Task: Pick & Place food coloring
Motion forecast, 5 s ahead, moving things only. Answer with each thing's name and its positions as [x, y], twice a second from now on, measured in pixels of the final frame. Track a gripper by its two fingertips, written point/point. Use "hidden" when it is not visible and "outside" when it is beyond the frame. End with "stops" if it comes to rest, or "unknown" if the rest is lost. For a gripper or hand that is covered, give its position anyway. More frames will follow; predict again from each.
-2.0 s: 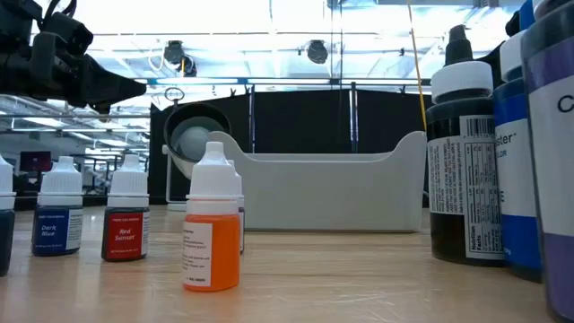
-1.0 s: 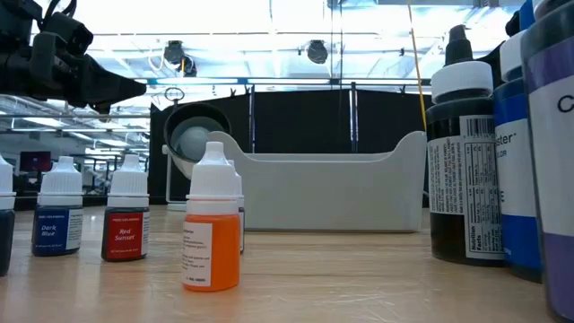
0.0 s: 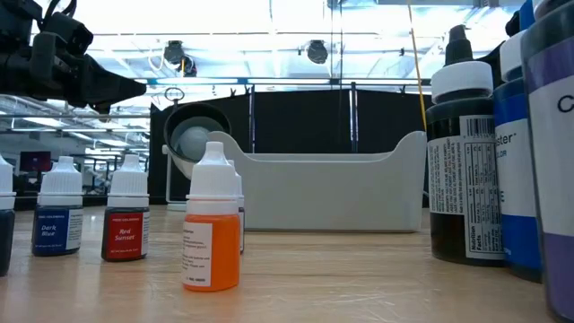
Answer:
robot's left gripper: [147, 90]/[146, 89] [147, 90]/[146, 89] [147, 90]/[146, 89] [147, 90]/[146, 89] [147, 90]/[146, 89] [147, 90]/[146, 89] [147, 83]/[146, 82] [147, 71]/[147, 70] stops
robot's right gripper: [438, 89]/[438, 89] [438, 89]/[438, 89] [438, 89]/[438, 89] [438, 89]/[438, 89] [438, 89]/[438, 89] [438, 89]/[438, 89] [438, 89]/[438, 89] [438, 65]/[438, 65] [425, 20]/[425, 20] outside outside

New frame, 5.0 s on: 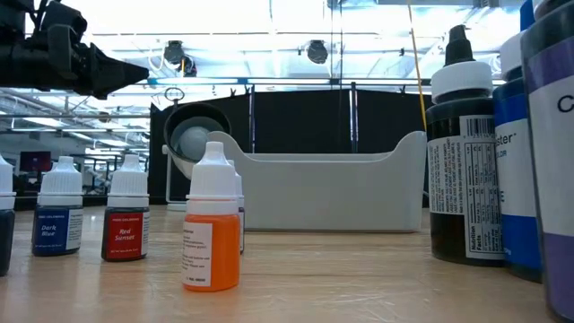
robot's right gripper: outside outside outside outside outside outside outside/[560, 167] outside/[568, 168] outside/[567, 122] outside outside

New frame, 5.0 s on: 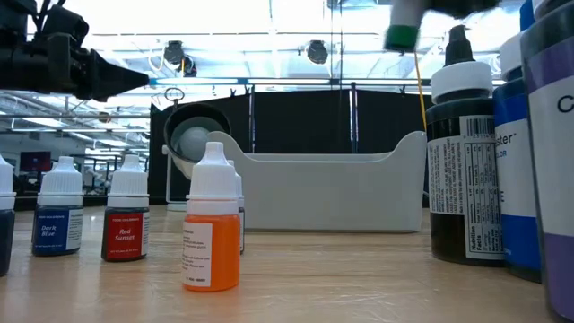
green food coloring bottle: [409, 3] [356, 60] [317, 99] [288, 105] [259, 98] [252, 102] [256, 107] [265, 107] [276, 127] [272, 152] [271, 156]
robot's right gripper: outside [317, 52]/[318, 61] [281, 117]/[284, 119] [253, 77]/[257, 85] [233, 96]/[241, 102] [224, 95]/[230, 104] [229, 114]/[235, 118] [240, 110]/[245, 113] [246, 122]/[253, 125] [249, 152]/[256, 154] [243, 153]/[251, 155]

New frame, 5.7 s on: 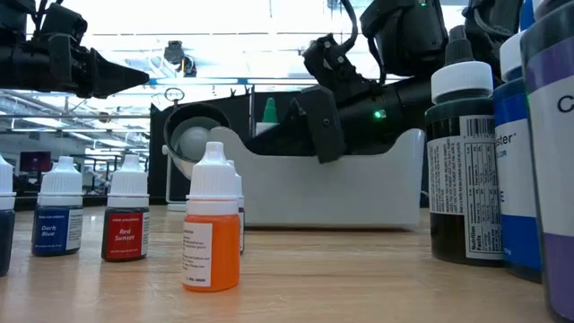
green food coloring bottle: [270, 161] hidden hidden [297, 168] stops
white plastic bin: [317, 184] [334, 185] stops
robot's left gripper: [149, 78]/[149, 78] [149, 78]/[149, 78] [149, 78]/[149, 78] [149, 80]/[149, 79] [145, 88]/[144, 87] [152, 86]/[150, 85] [210, 87]/[208, 85] [226, 143]/[225, 142] [232, 159]/[232, 159] [244, 161]/[245, 160] [246, 161]/[246, 161]
robot's right gripper: [240, 164]/[250, 163] [245, 130]/[255, 133] [248, 89]/[256, 89] [344, 75]/[344, 75] [388, 135]/[388, 135] [412, 172]/[412, 172] [418, 179]/[418, 179] [408, 187]/[408, 187] [399, 200]/[399, 200] [404, 194]/[404, 194] [410, 201]/[410, 201]

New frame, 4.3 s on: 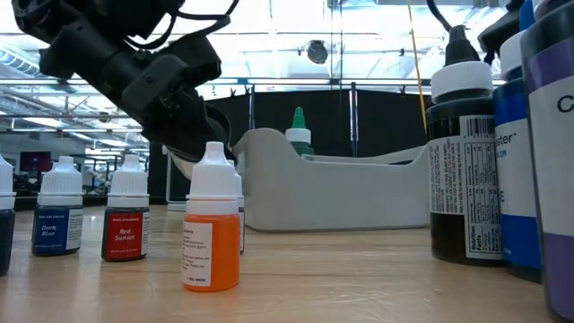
robot's left gripper: [239, 161]/[239, 161] [247, 161]/[247, 161] [247, 162]/[247, 162] [244, 172]/[244, 172] [226, 179]/[226, 179] [210, 106]/[209, 106] [200, 113]/[199, 113] [190, 116]/[189, 117] stops
robot's right gripper: [402, 195]/[402, 195] [406, 195]/[406, 195] [412, 203]/[412, 203] [413, 203]/[413, 203] [433, 221]/[433, 221] [416, 65]/[416, 65] [310, 54]/[310, 66] [293, 96]/[298, 106] [294, 131]/[299, 137] [292, 142]/[298, 146] [292, 141]/[297, 145]

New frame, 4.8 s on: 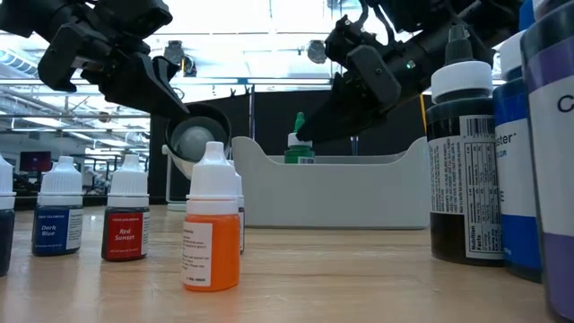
green food coloring bottle: [300, 170] [299, 170] [298, 169] [298, 169] [298, 169] [293, 163] [283, 154] [276, 156] [268, 163] [261, 170] [260, 172]
robot's left gripper: [190, 116]/[189, 117] [196, 110]/[194, 110] [197, 108]/[196, 109] [206, 92]/[205, 92] stops
robot's right gripper: [292, 141]/[297, 145] [287, 133]/[293, 138] [282, 152]/[287, 154] [278, 146]/[283, 148] [278, 146]/[283, 148] [277, 144]/[281, 146] [258, 124]/[263, 127] [259, 129]/[264, 131] [246, 146]/[252, 148] [243, 149]/[249, 151] [248, 118]/[256, 123]

